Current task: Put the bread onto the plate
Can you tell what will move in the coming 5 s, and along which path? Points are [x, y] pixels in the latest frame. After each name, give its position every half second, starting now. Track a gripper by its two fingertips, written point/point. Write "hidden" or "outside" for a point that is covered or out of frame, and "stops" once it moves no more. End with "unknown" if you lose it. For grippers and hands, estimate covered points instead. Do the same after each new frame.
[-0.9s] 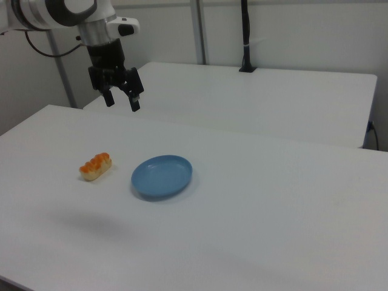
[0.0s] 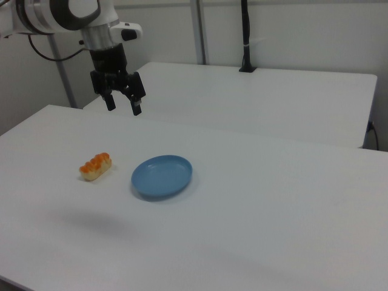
orange-topped bread loaf: [96, 166] [96, 166] [96, 166] [96, 166] [96, 166] [96, 166] [96, 166] [112, 163] [134, 160] [147, 164] [158, 171]
gripper: [137, 114]/[114, 110] [137, 115]/[114, 111] [136, 116]/[112, 112] [120, 128]/[97, 125] [96, 146]/[78, 141] [98, 166]/[81, 160] [99, 169]/[90, 166] [107, 162]/[101, 161] [134, 158]/[128, 157] [165, 166]/[158, 165] [175, 168]/[154, 168]

